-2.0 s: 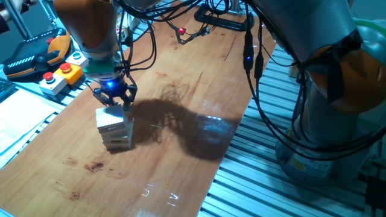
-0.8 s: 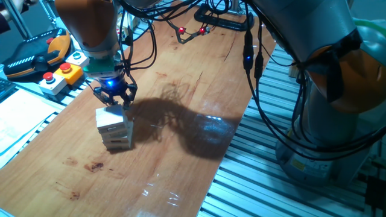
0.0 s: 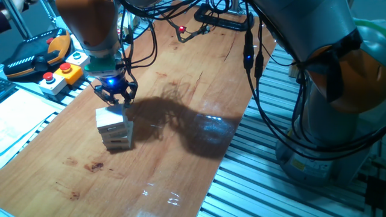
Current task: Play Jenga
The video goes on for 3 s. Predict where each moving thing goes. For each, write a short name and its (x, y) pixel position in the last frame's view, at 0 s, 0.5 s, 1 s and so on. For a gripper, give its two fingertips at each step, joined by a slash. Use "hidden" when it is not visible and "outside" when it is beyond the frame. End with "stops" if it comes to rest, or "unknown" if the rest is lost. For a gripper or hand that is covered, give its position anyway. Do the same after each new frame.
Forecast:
pale wooden Jenga block: hidden (126, 110) (130, 106) (133, 103) (134, 102) (135, 104) (136, 106)
gripper: (118, 106)/(126, 105) (123, 103)/(130, 102) (126, 101)/(133, 100) (129, 98)/(136, 96) (129, 98)/(136, 96) (127, 99)/(136, 97) (126, 97)/(135, 95)

